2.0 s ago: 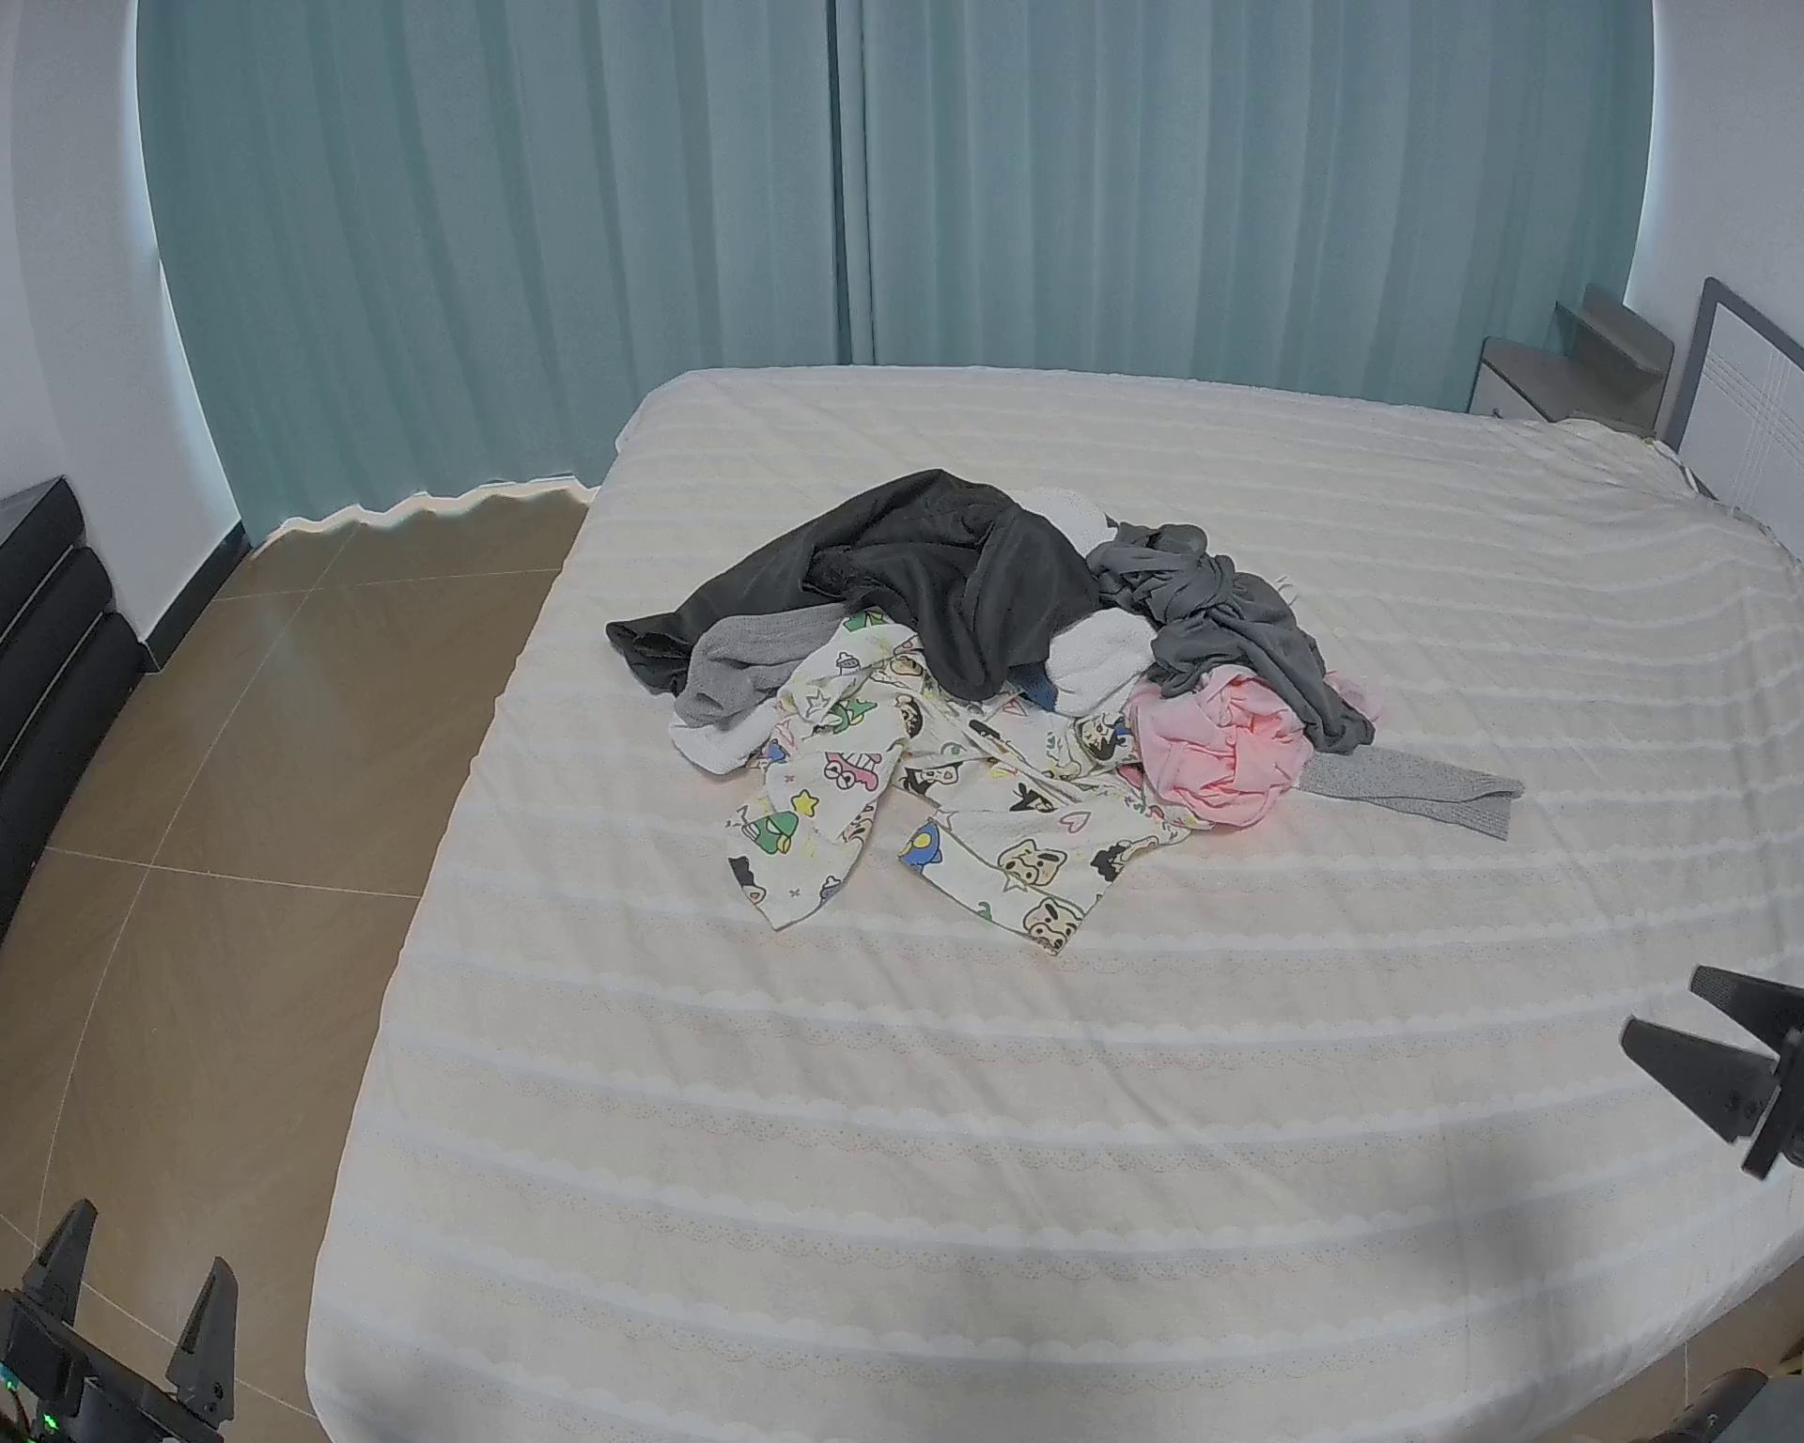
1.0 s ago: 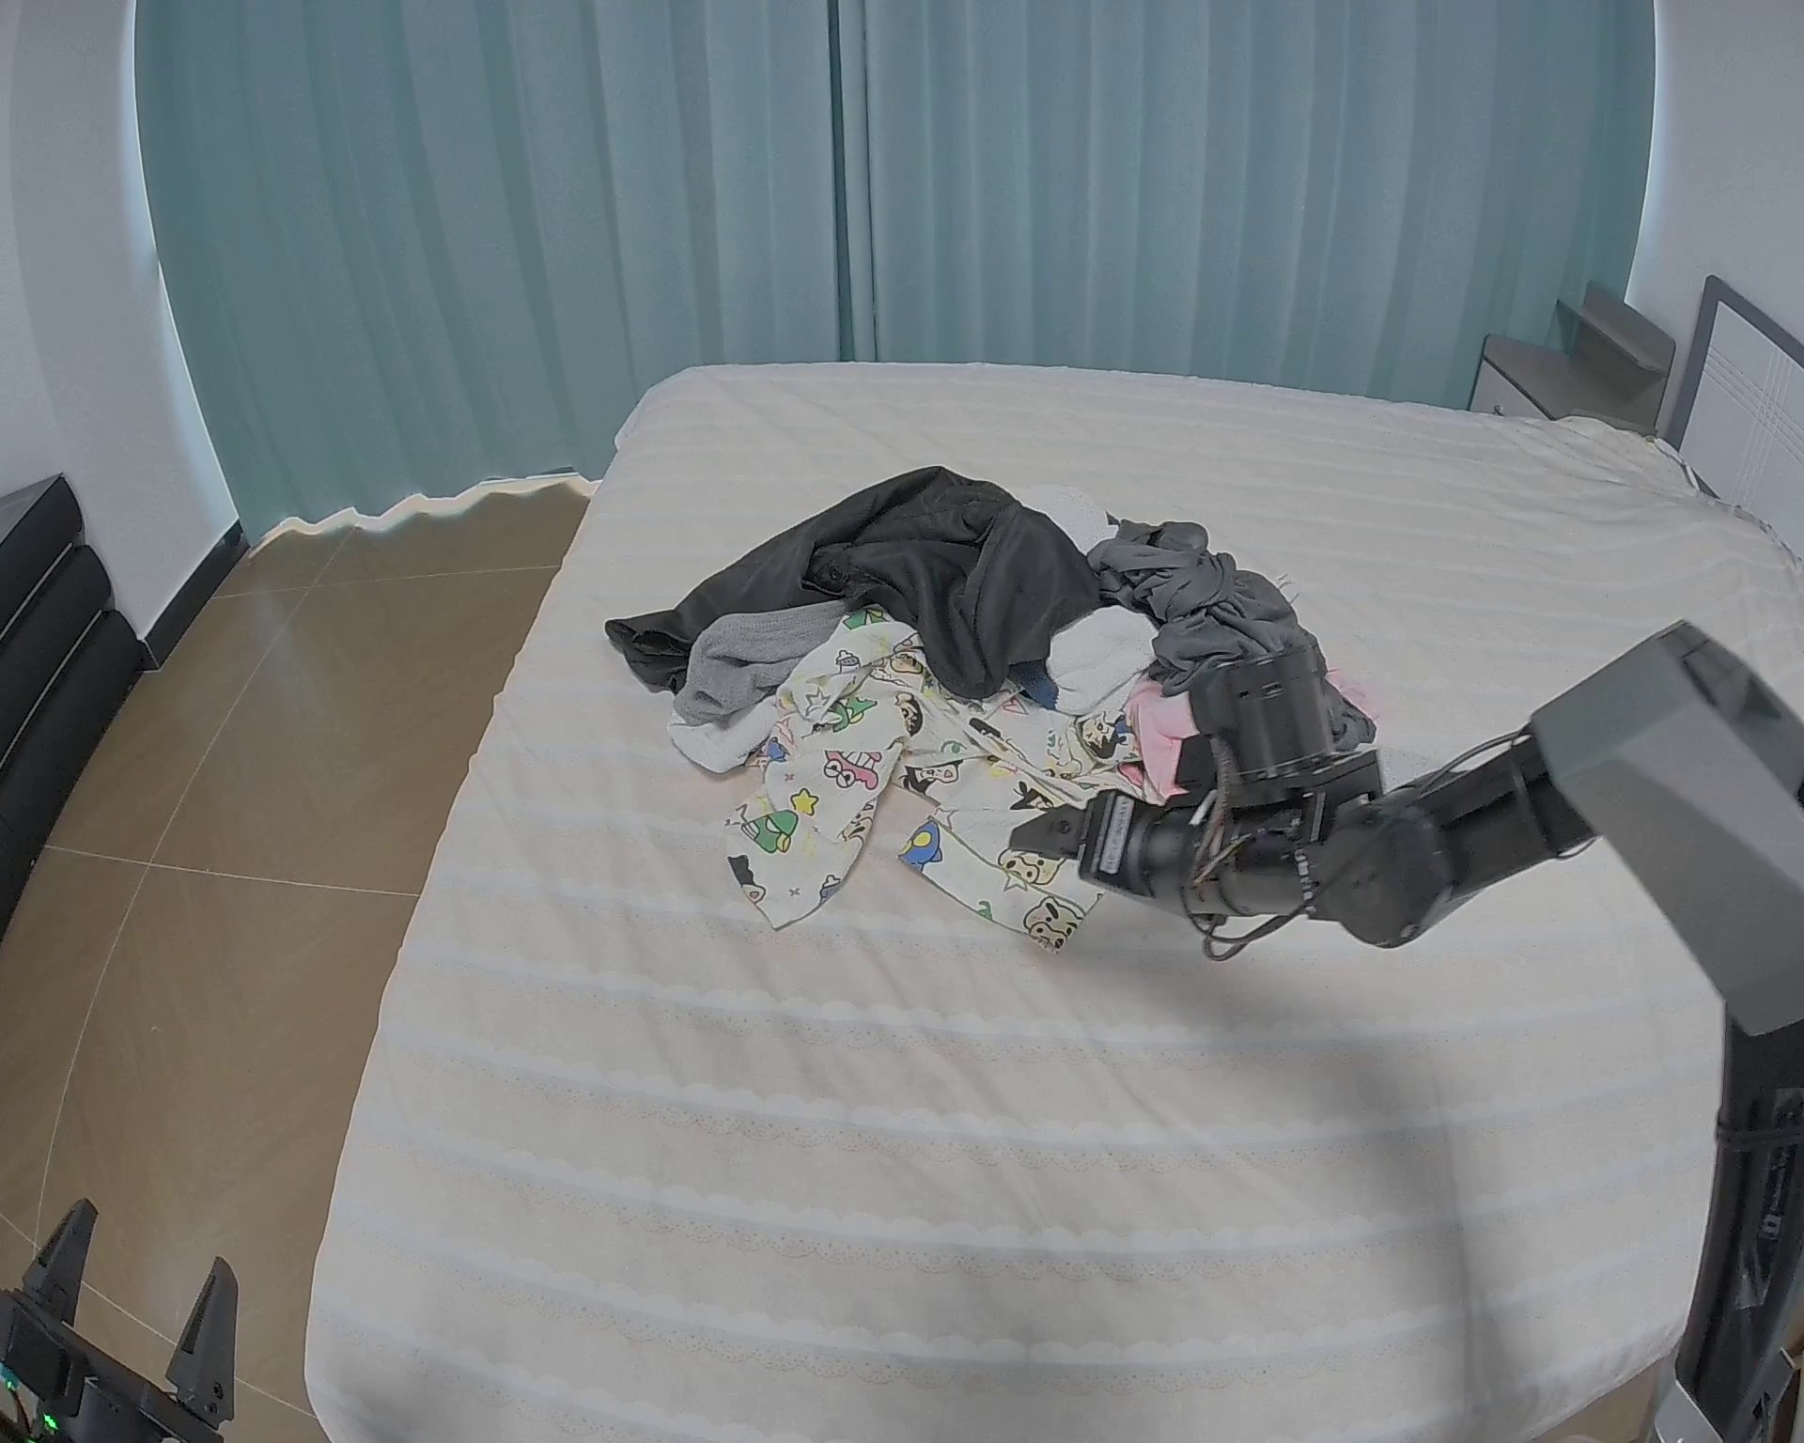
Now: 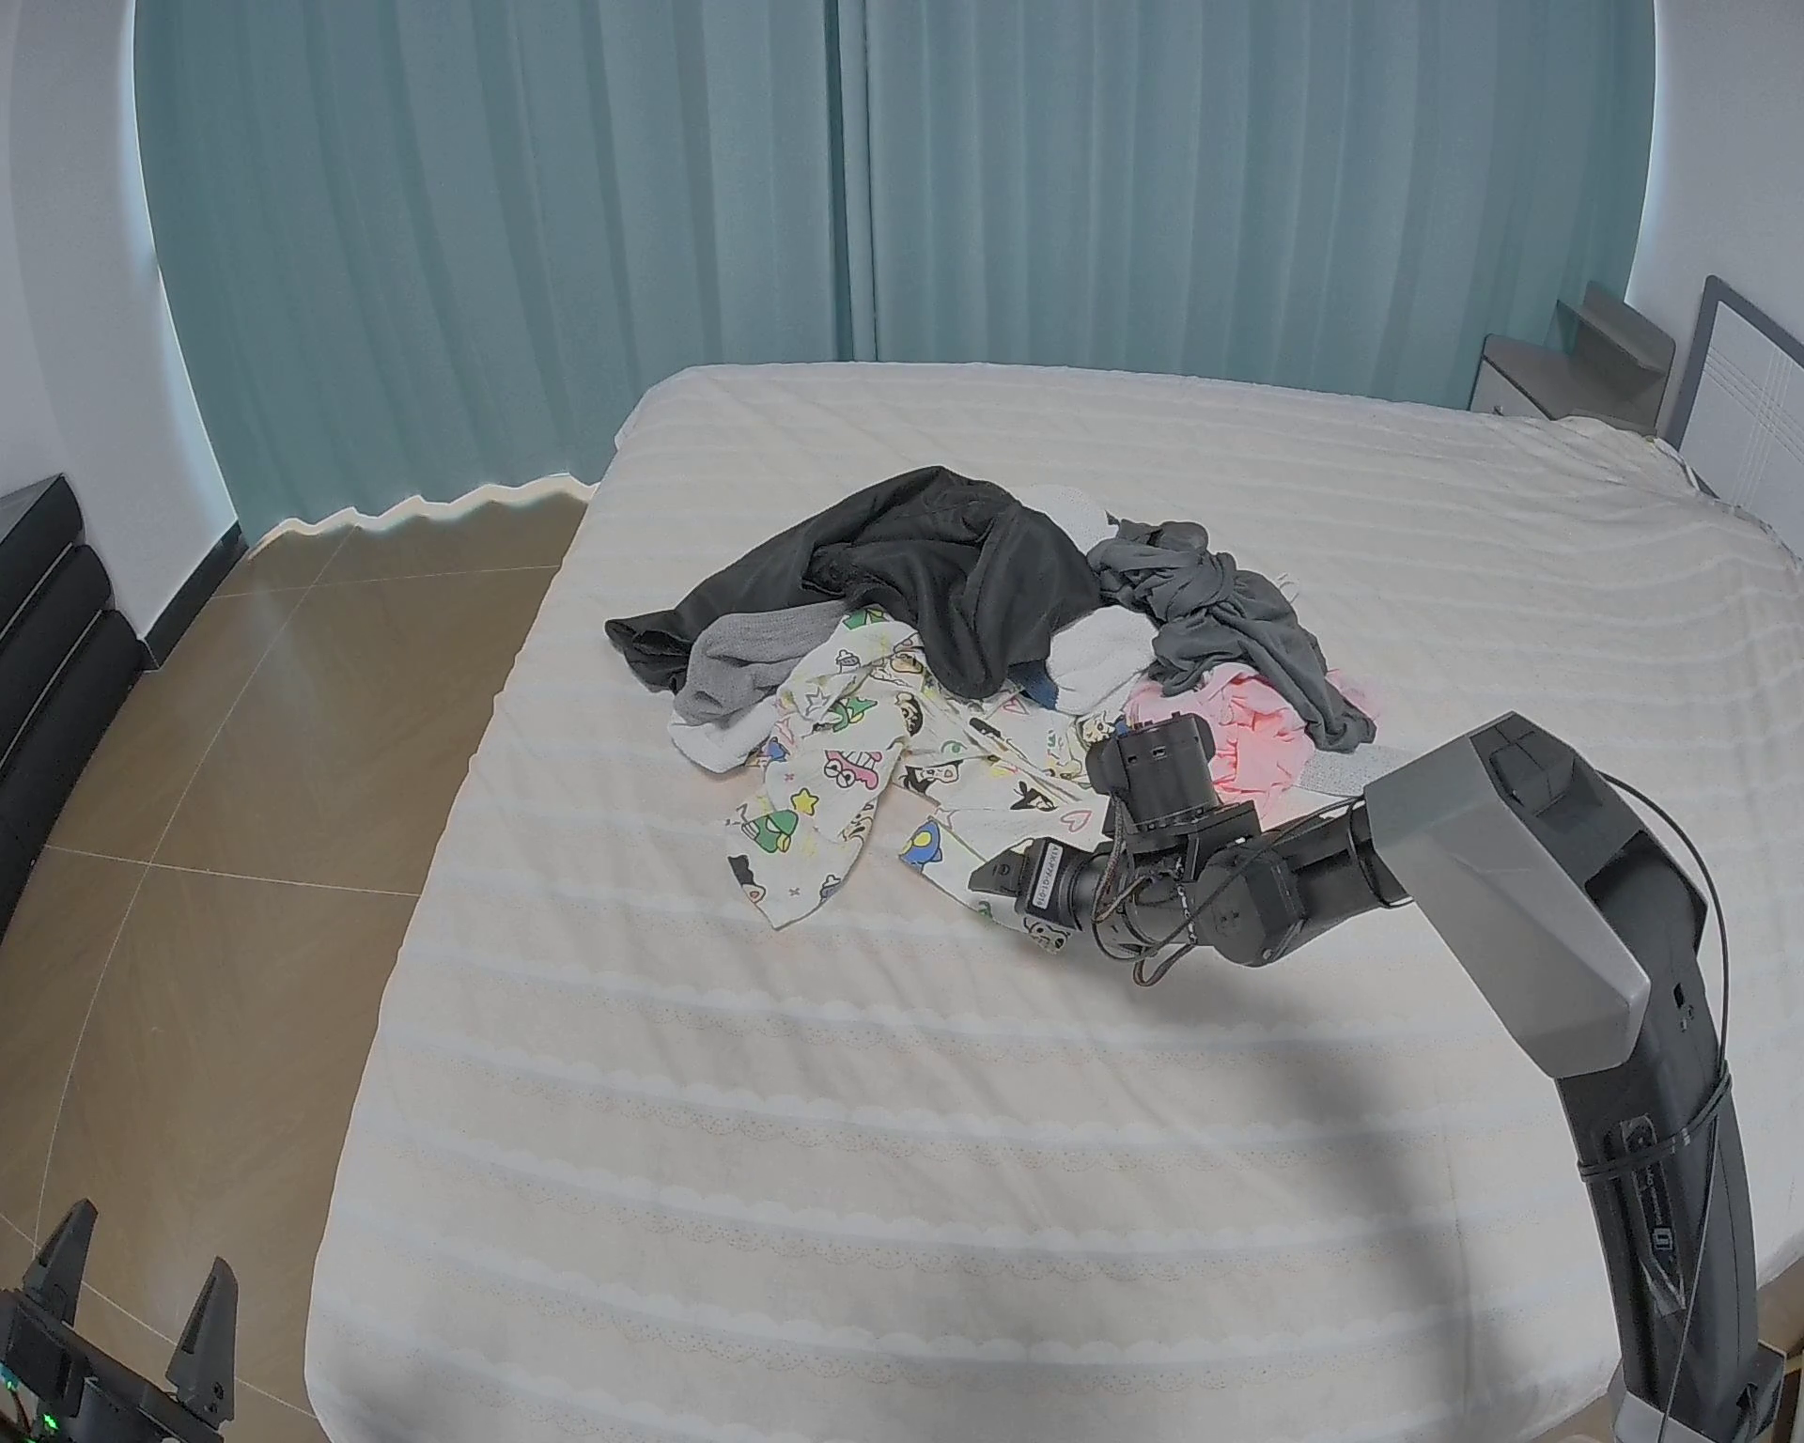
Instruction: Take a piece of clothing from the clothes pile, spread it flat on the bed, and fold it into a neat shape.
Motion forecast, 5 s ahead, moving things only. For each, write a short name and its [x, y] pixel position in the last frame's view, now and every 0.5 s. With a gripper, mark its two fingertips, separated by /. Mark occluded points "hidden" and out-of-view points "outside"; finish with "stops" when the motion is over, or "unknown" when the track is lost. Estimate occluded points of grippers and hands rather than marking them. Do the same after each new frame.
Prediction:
cartoon-print pajama shirt: [953, 775] [953, 775] [956, 778] [979, 808] [1015, 854] [1034, 947] [1043, 972] stops
robot's right gripper: [975, 865]/[1082, 905] [954, 857]/[1056, 899] [1015, 888]/[1021, 890] [1058, 981]/[1064, 983] [1124, 1122]/[1130, 1123] [1175, 1306]/[1182, 1305] [1196, 1347]/[1207, 1345] [1104, 1324]/[1233, 1293] [1064, 1281]/[1192, 1264] [1054, 1257]/[1153, 1244] [1131, 1283]/[1137, 1282]

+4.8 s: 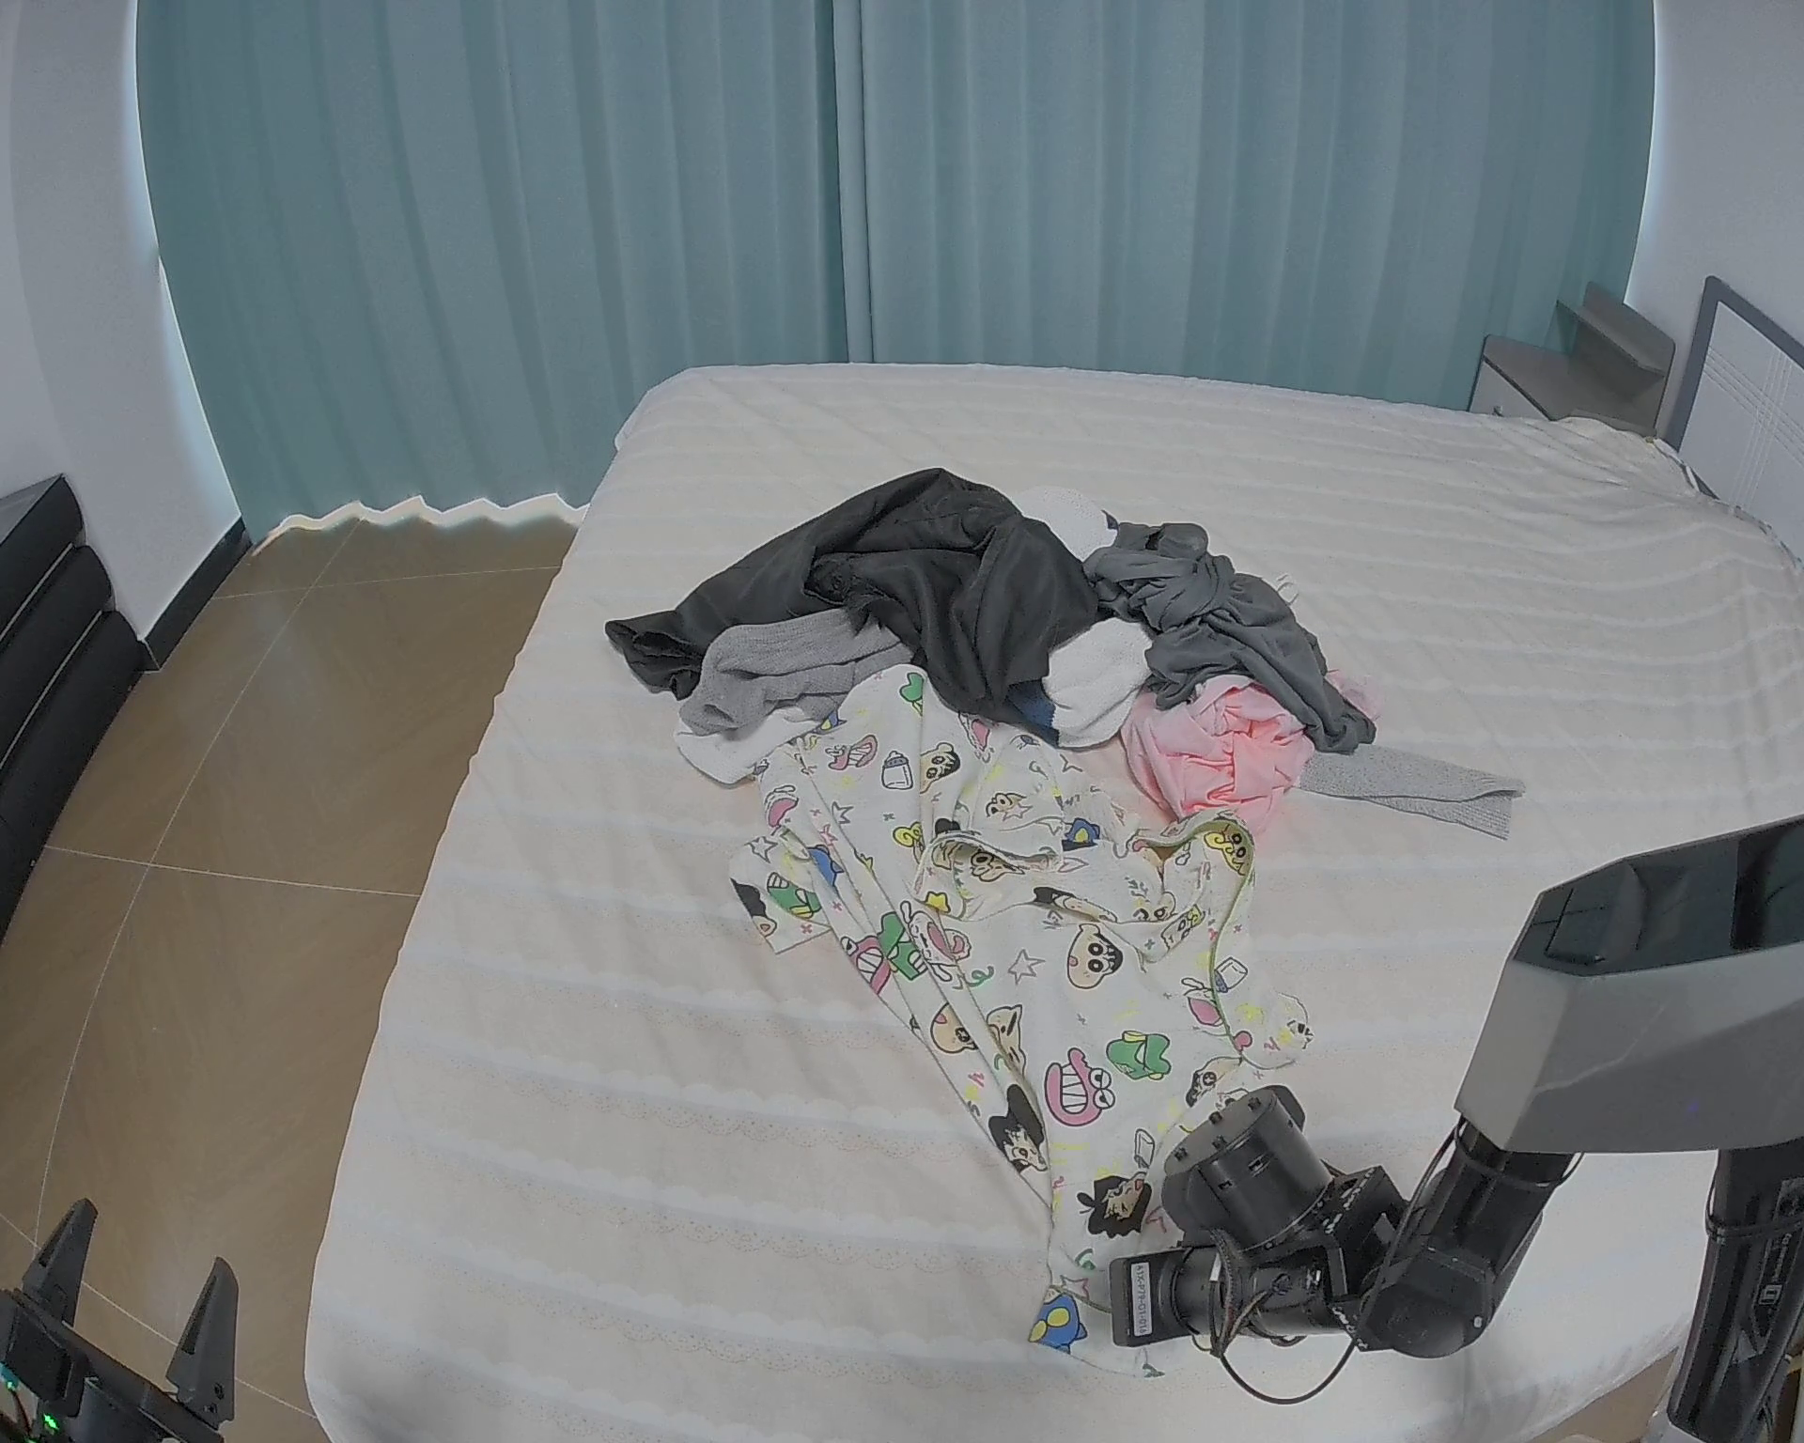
cartoon-print pajama shirt: [1043, 975] [1047, 981] [1054, 982] [1072, 981] [1082, 996] [1073, 994] [1064, 979] [1068, 974] [1071, 970] [1116, 966] [1159, 953]
robot's left gripper: [91, 1214]/[218, 1273] [91, 1214]/[218, 1273] [39, 1134]/[163, 1237] [238, 1083]/[365, 1258] [485, 1046]/[579, 1199] [652, 1044]/[755, 1155] [762, 1012]/[882, 1093] [814, 989]/[935, 1057] [832, 953]/[958, 1001] [873, 977]/[881, 979] [766, 893]/[773, 895]
robot's right gripper: [1112, 1273]/[1118, 1272] [1163, 1256]/[1169, 1255] [1233, 1163]/[1239, 1161] [1264, 981]/[1269, 981] [1236, 913]/[1240, 912] [1168, 847]/[1173, 847] [1147, 830]/[1152, 830] [1148, 819]/[1154, 819] [1157, 807]/[1162, 807] [1245, 796]/[1249, 797] [1347, 790]/[1351, 792]

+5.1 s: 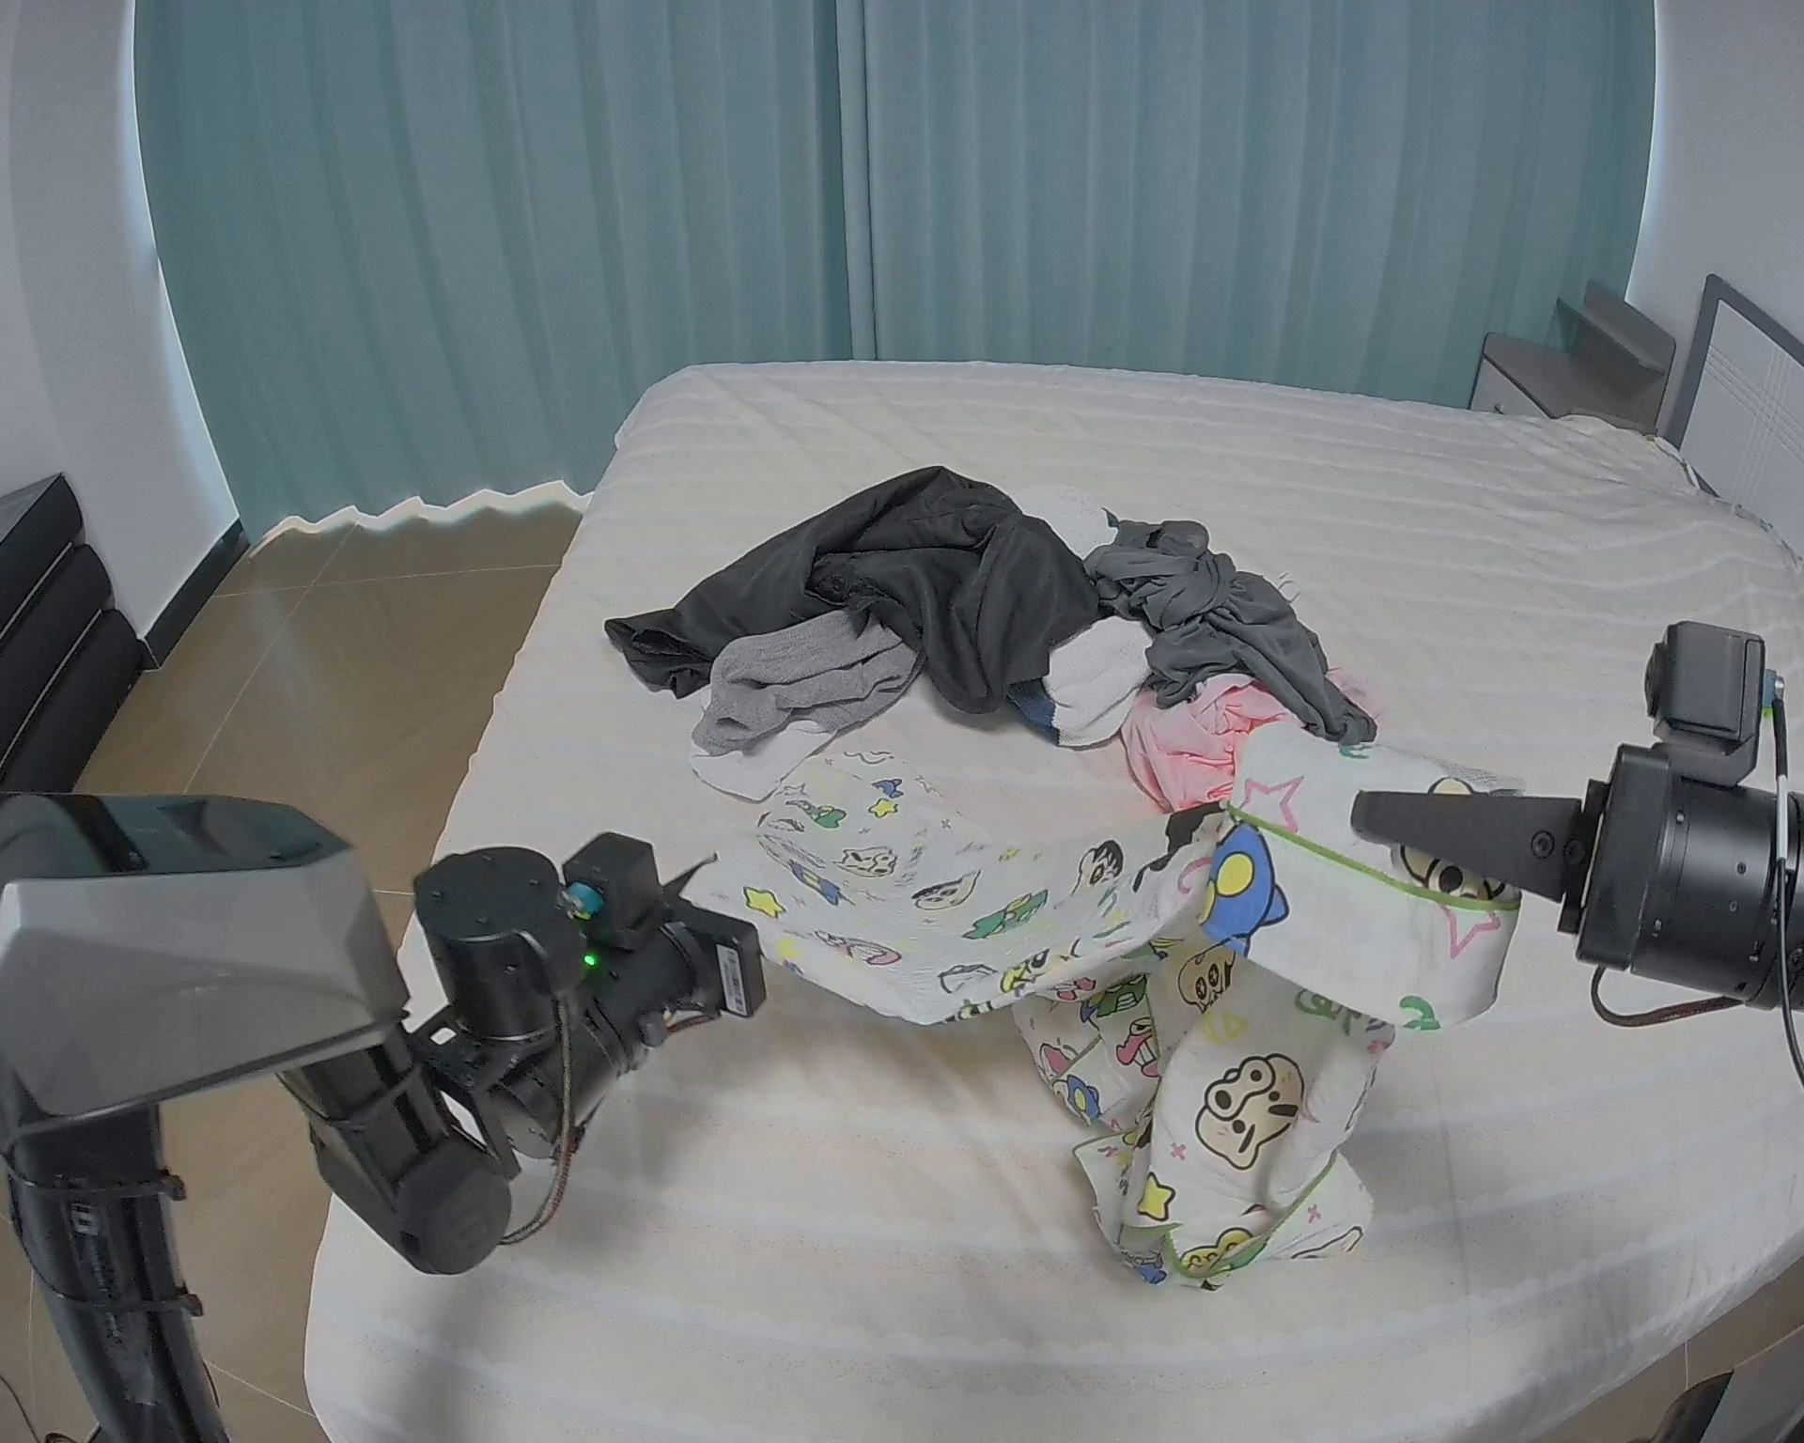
cartoon-print pajama shirt: [1167, 950] [1127, 860] [1112, 755] [1098, 672] [1090, 676] [1088, 683] [1094, 688] [1101, 692] [1107, 696] stops
robot's left gripper: [732, 848]/[738, 850] [596, 560]/[604, 560] [474, 325]/[482, 323] [447, 267]/[456, 264] [445, 255]/[454, 252] [447, 260]/[456, 256] [456, 265]/[466, 261] [461, 280]/[470, 277] [468, 279]/[477, 277] [477, 277]/[486, 274] [482, 277]/[492, 274]
robot's right gripper: [1371, 776]/[1374, 778] [1453, 595]/[1455, 598] [1571, 370]/[1571, 377] [1654, 317]/[1652, 324] [1673, 304]/[1671, 311] [1693, 312]/[1690, 319] stops

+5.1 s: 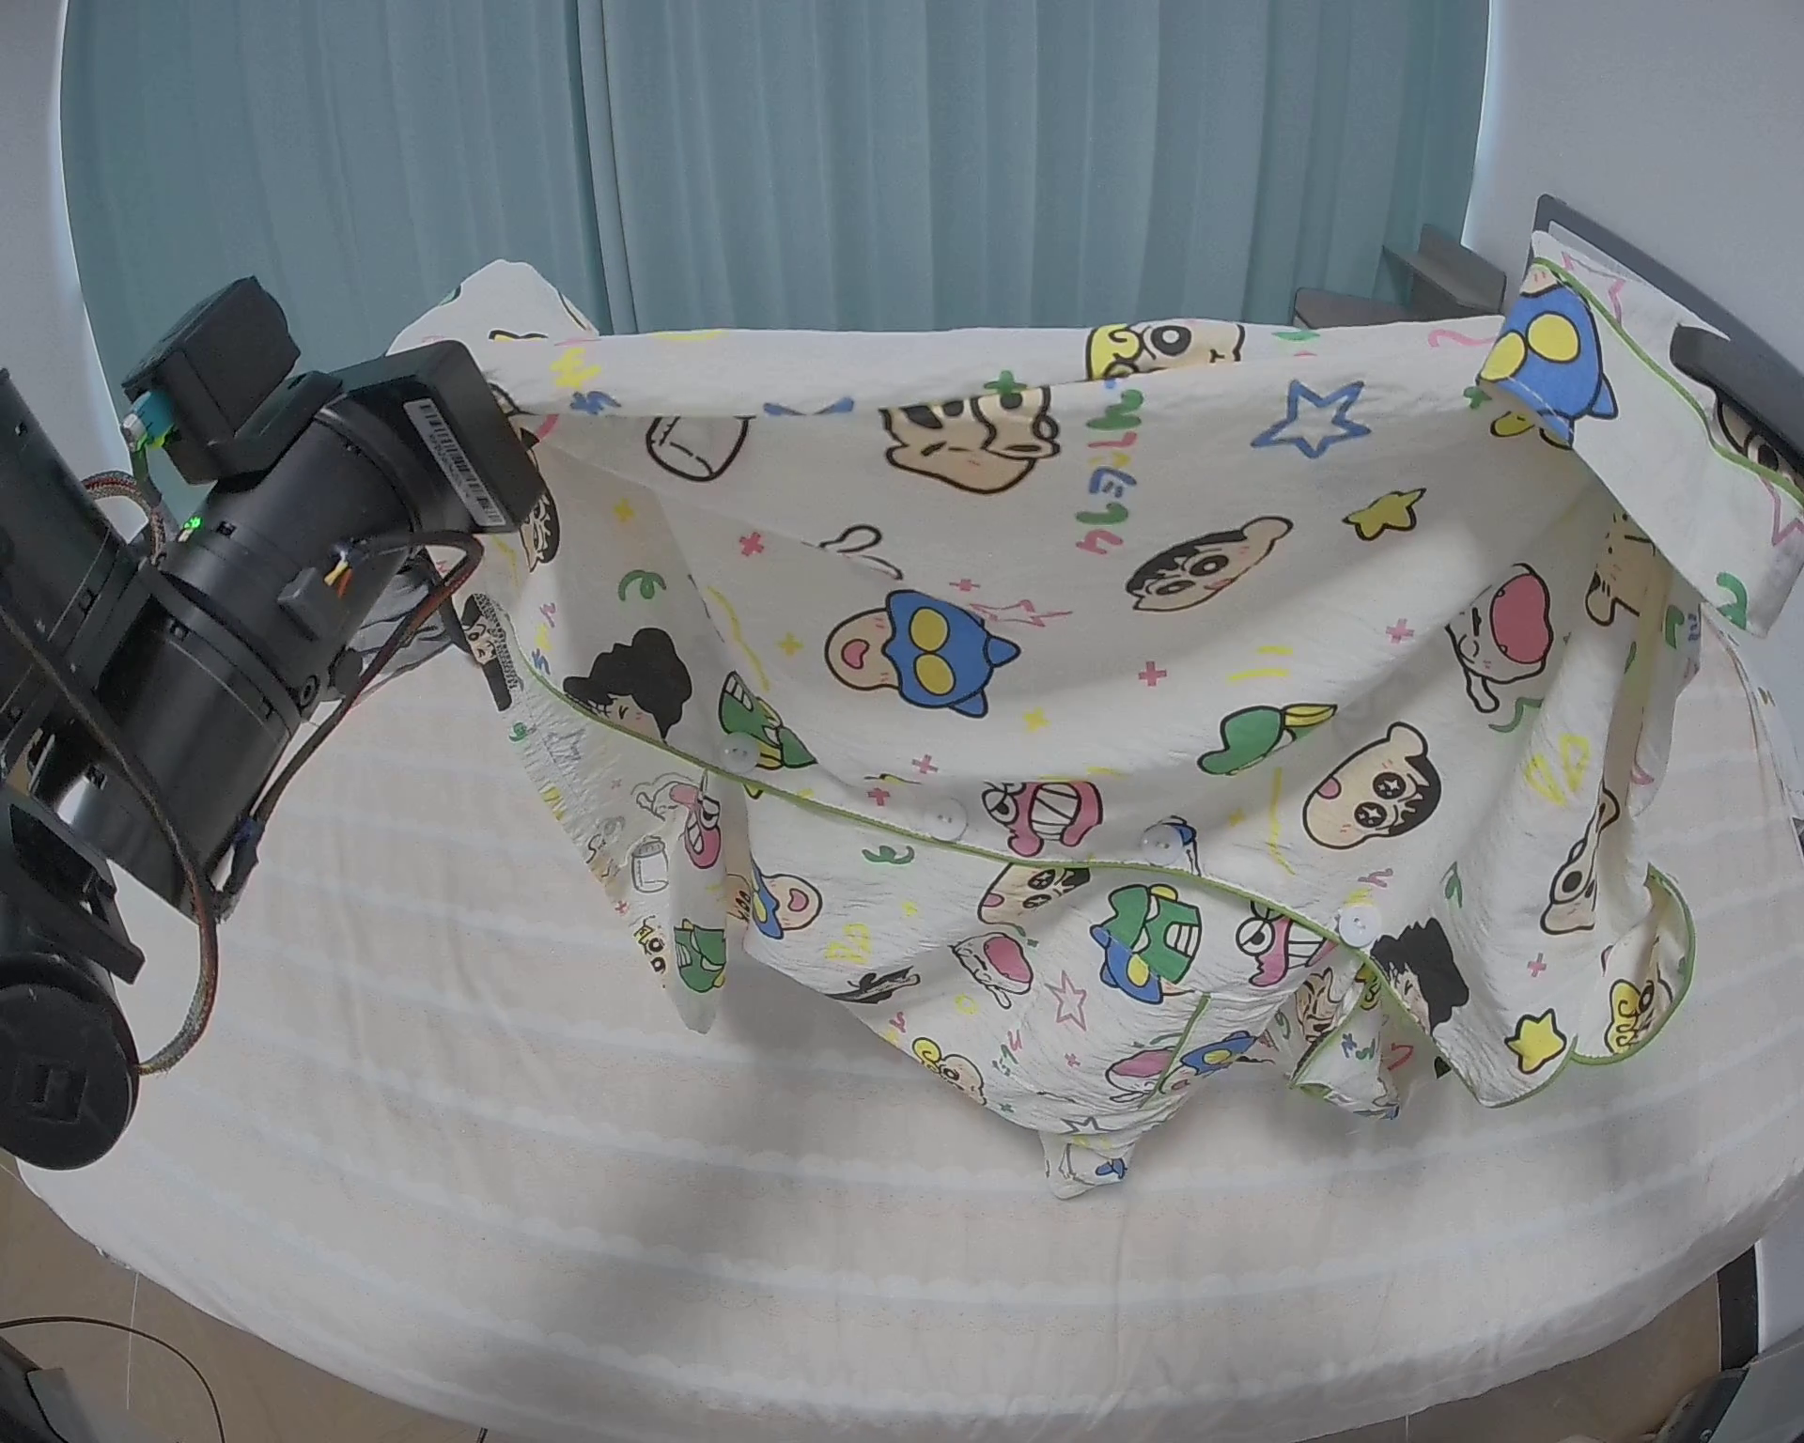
cartoon-print pajama shirt: [1119, 699] [1125, 710] [1139, 679] [1170, 674] [1173, 824] [1176, 955] [1139, 970] [1104, 997] [1099, 1015] [1087, 1020] [1084, 1032]
robot's left gripper: [482, 277]/[491, 274] [486, 283]/[495, 280] [489, 293]/[498, 290] [488, 326]/[497, 324] [466, 442]/[475, 441] [540, 688]/[550, 689] [608, 717]/[617, 717] [704, 686]/[712, 686] [769, 713]/[776, 714] [792, 699]/[798, 699] [808, 731]/[814, 731]
robot's right gripper: [1693, 304]/[1691, 310] [1694, 311]/[1692, 318] [1717, 303]/[1715, 310] [1801, 302]/[1798, 308] outside [1670, 582]/[1669, 586] [1547, 592]/[1549, 595] [1451, 608]/[1454, 612] [1409, 647]/[1412, 651] [1389, 697]/[1393, 700] [1371, 727]/[1375, 729]

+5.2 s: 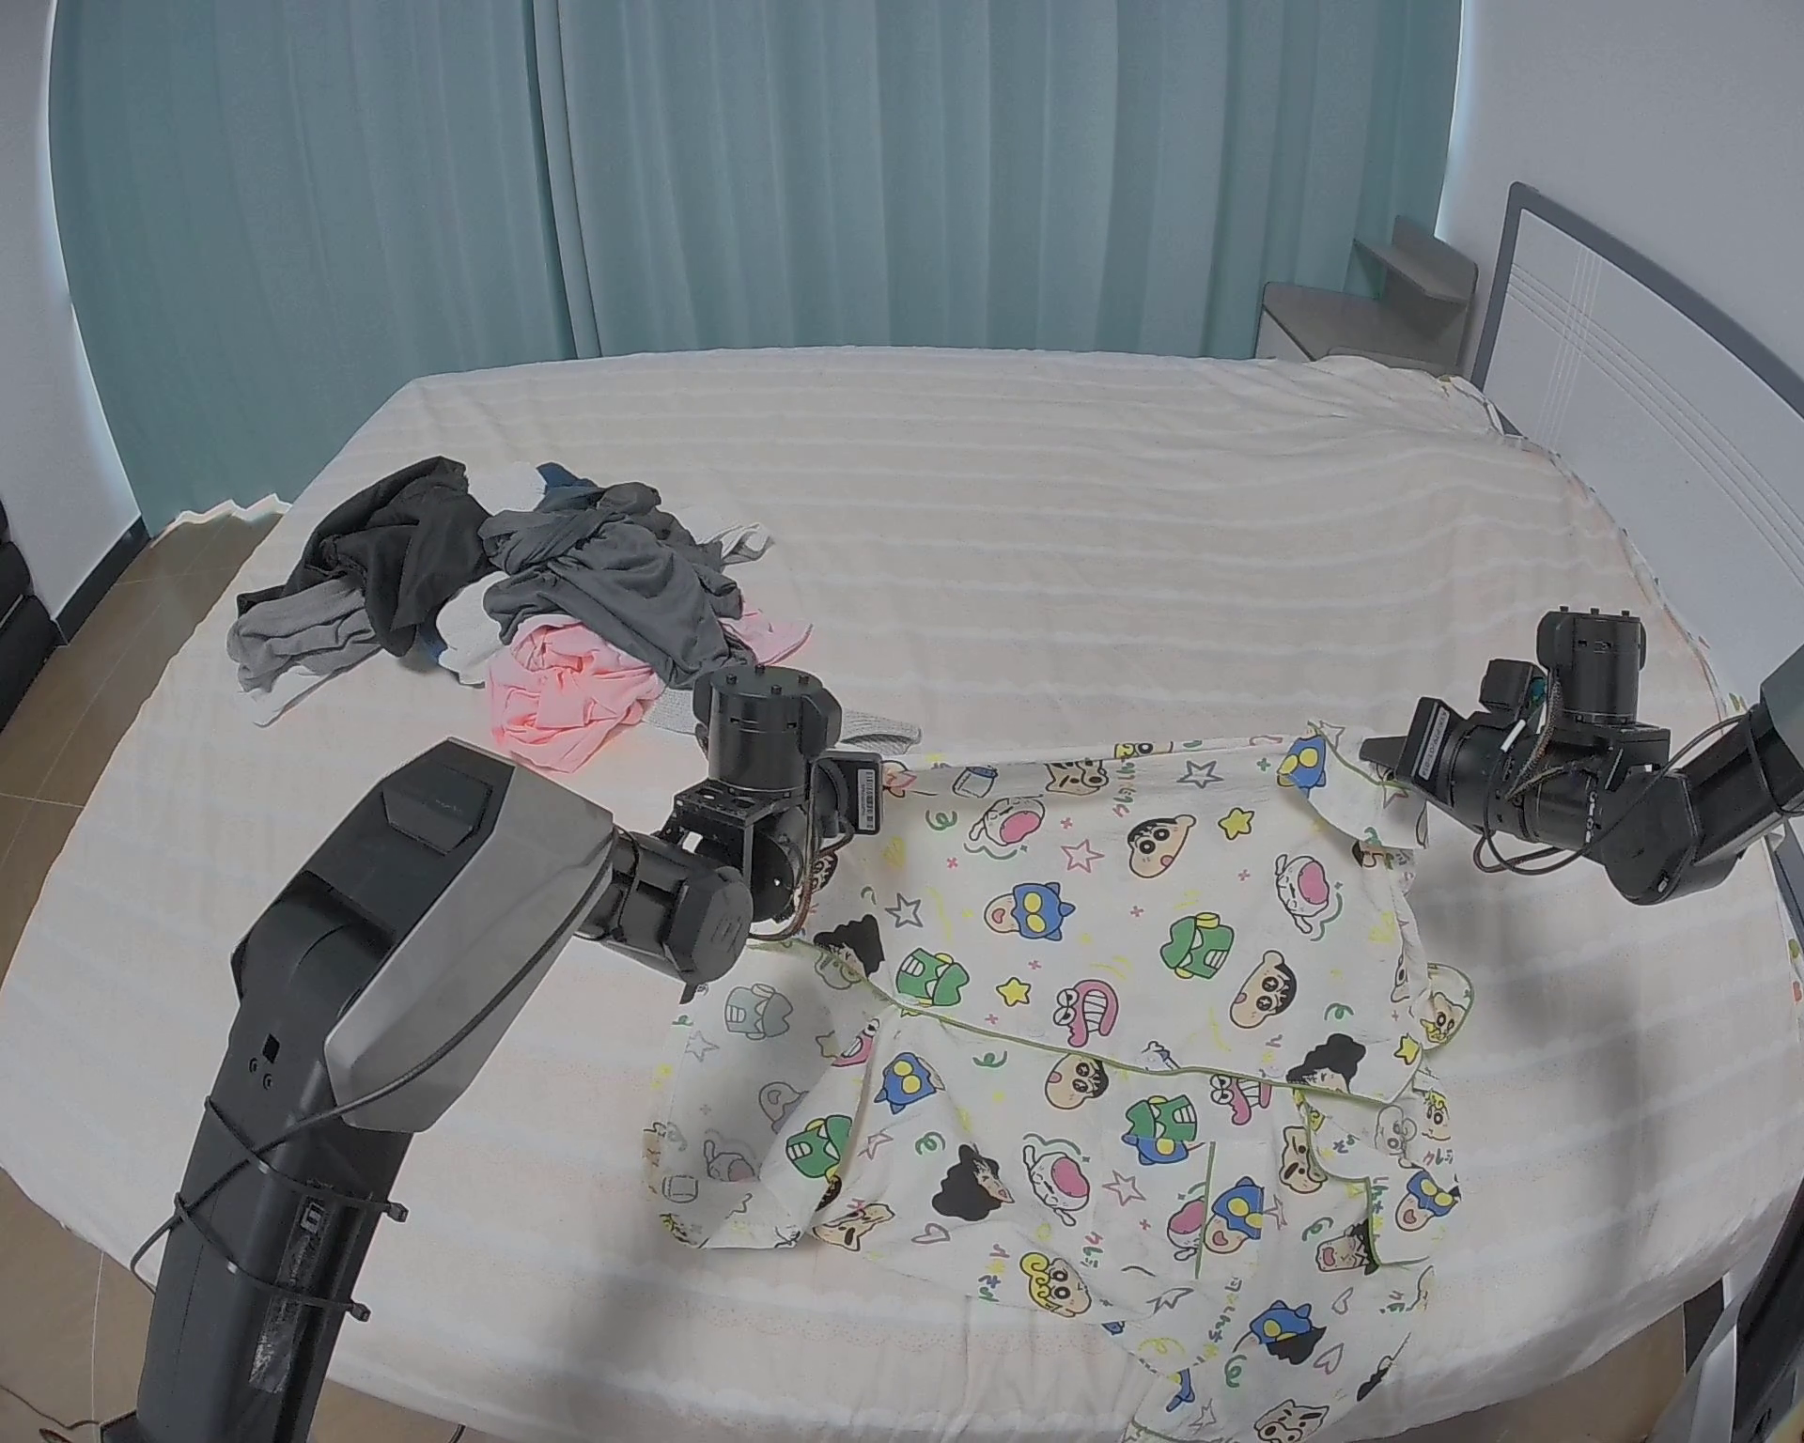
robot's left gripper: [810, 740]/[815, 741] [811, 751]/[816, 751] [811, 772]/[828, 772] [727, 743]/[850, 741] [686, 746]/[806, 736] [683, 803]/[809, 799] [677, 855]/[812, 847] [693, 910]/[833, 875] [663, 951]/[801, 919] [618, 961]/[757, 926] [612, 967]/[753, 935]
robot's right gripper: [1368, 733]/[1372, 735] [1360, 743]/[1364, 745] [1346, 765]/[1352, 768] [1330, 739]/[1409, 789] [1342, 760]/[1417, 818] [1375, 769]/[1454, 830] [1379, 785]/[1455, 862] [1324, 795]/[1389, 895] [1308, 744]/[1372, 840] [1347, 660]/[1402, 753] [1370, 567]/[1424, 668]

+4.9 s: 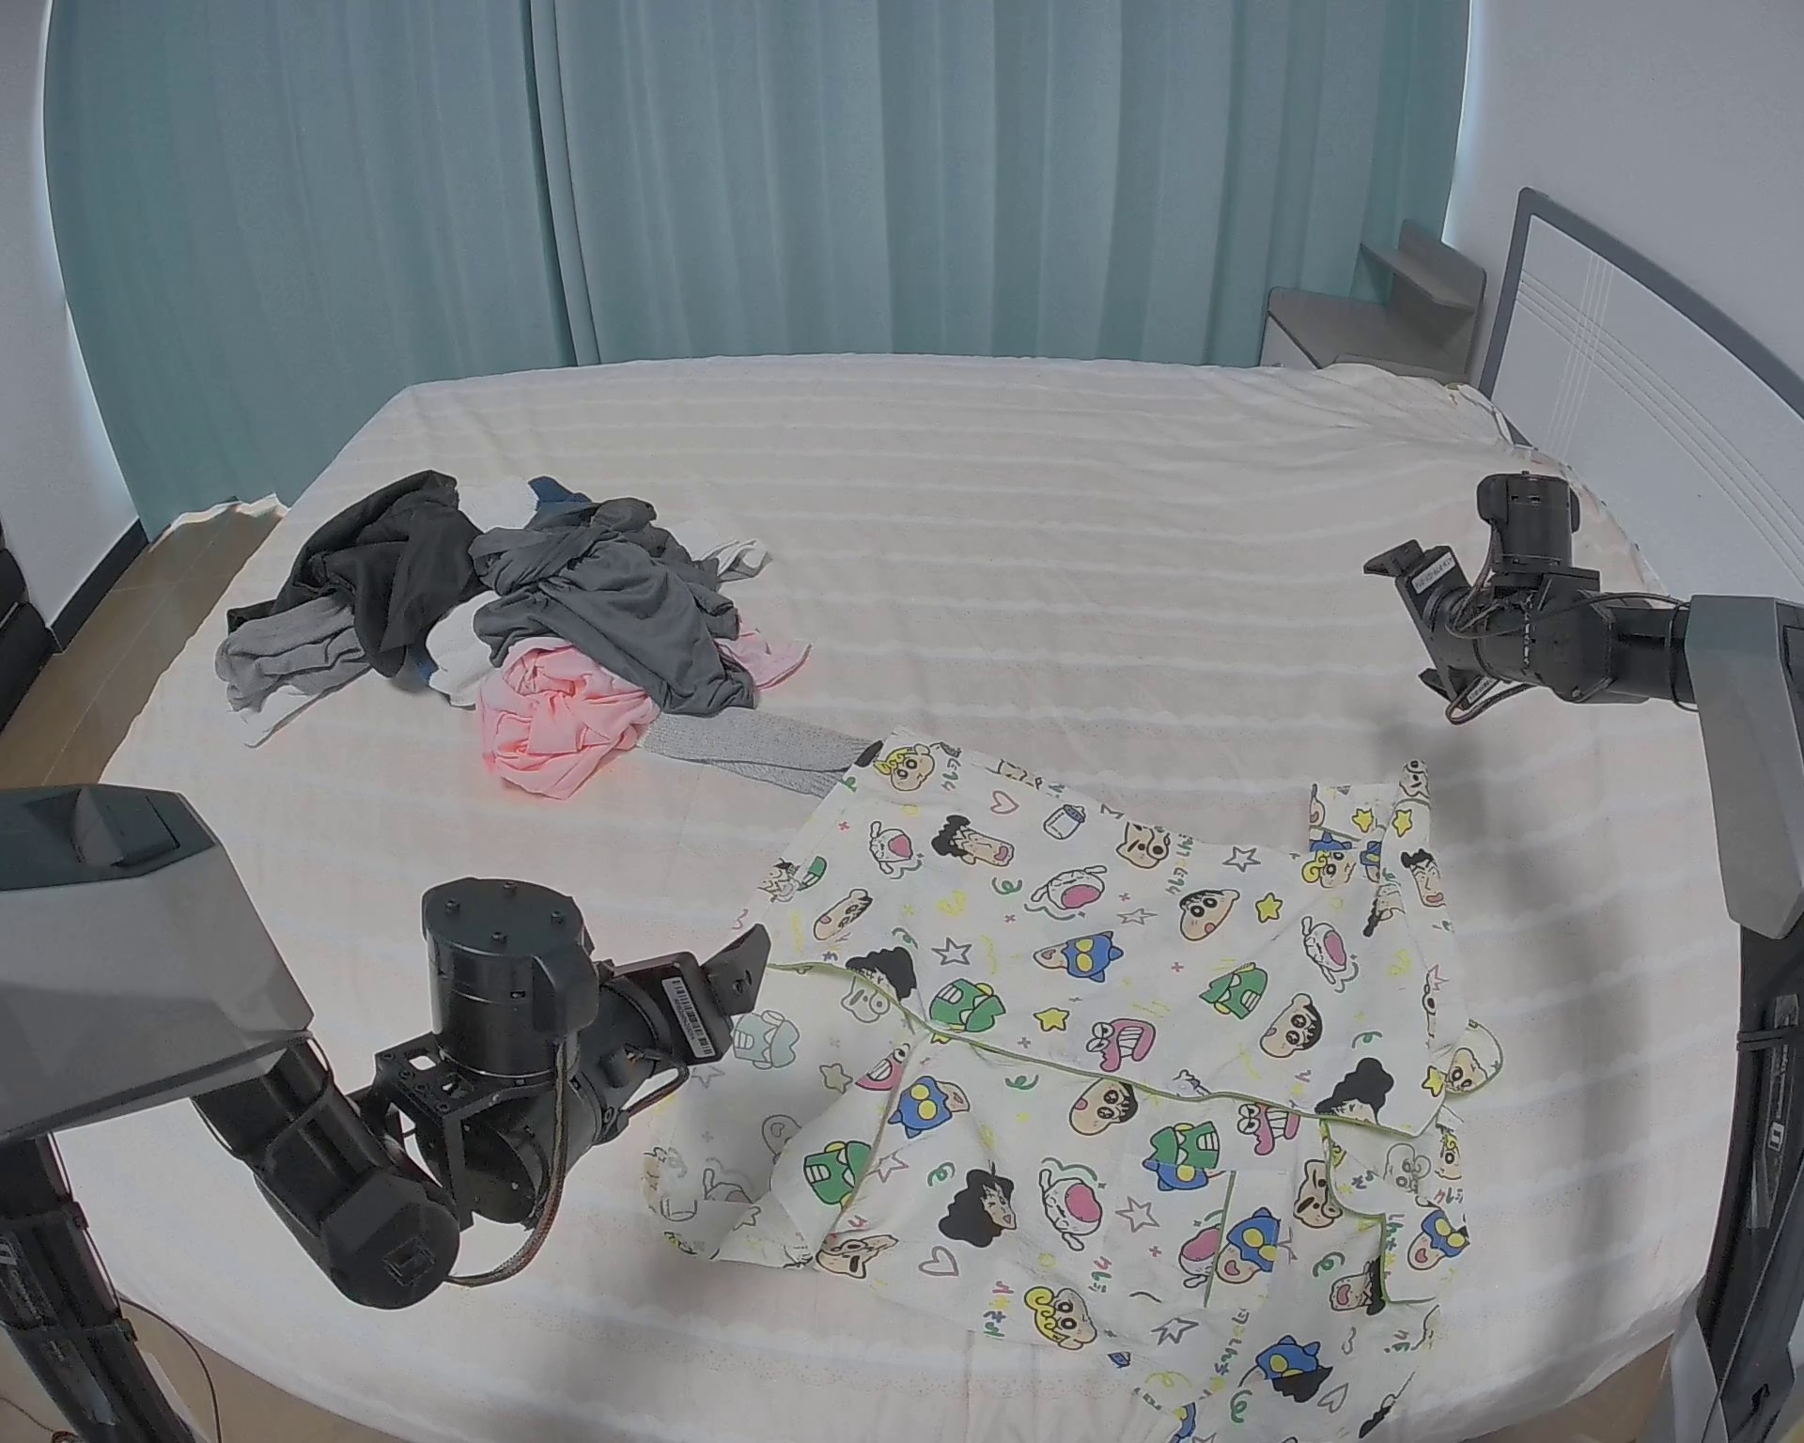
robot's left gripper: [607, 963]/[747, 929] [670, 1006]/[816, 993] [757, 1094]/[898, 1105] [782, 1139]/[917, 1154] [823, 1145]/[831, 1146] [773, 1082]/[780, 1082] [741, 1055]/[747, 1055] [682, 1019]/[810, 1019] [688, 1041]/[811, 1025] [695, 1071]/[798, 998] [712, 1073]/[792, 967]
robot's right gripper: [1369, 558]/[1420, 660] [1375, 664]/[1443, 753] [1424, 802]/[1495, 876] [1458, 802]/[1526, 871] stops

